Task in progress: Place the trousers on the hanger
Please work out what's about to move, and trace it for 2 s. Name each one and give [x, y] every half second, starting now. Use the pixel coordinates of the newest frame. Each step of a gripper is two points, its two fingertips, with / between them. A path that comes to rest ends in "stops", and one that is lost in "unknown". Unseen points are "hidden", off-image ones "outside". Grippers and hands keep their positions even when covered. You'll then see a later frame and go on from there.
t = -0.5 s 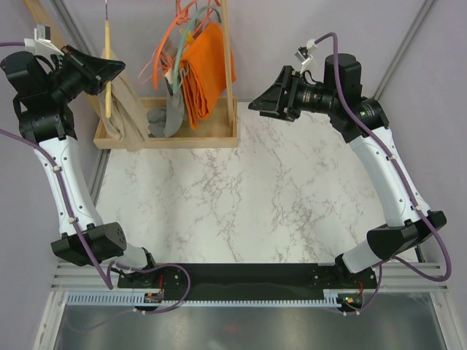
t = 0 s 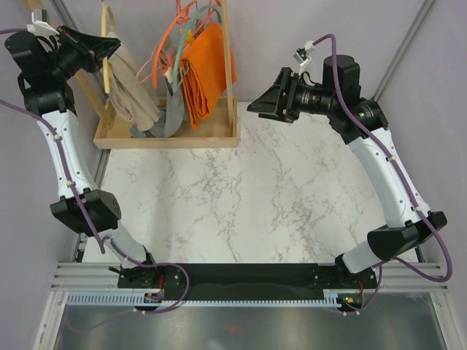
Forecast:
yellow hanger: [107, 47] [112, 52] [124, 50] stops
beige trousers: [131, 89] [125, 99] [143, 87] [138, 84] [134, 82]
robot's left gripper: [118, 41]/[118, 40] [120, 53]/[119, 42] [103, 88]/[108, 61] [144, 149]/[163, 129] [189, 201]/[206, 192]
robot's right gripper: [249, 107]/[259, 113] [250, 107]/[260, 112] [250, 110]/[260, 117] [253, 136]/[267, 143] [265, 188]/[283, 197]

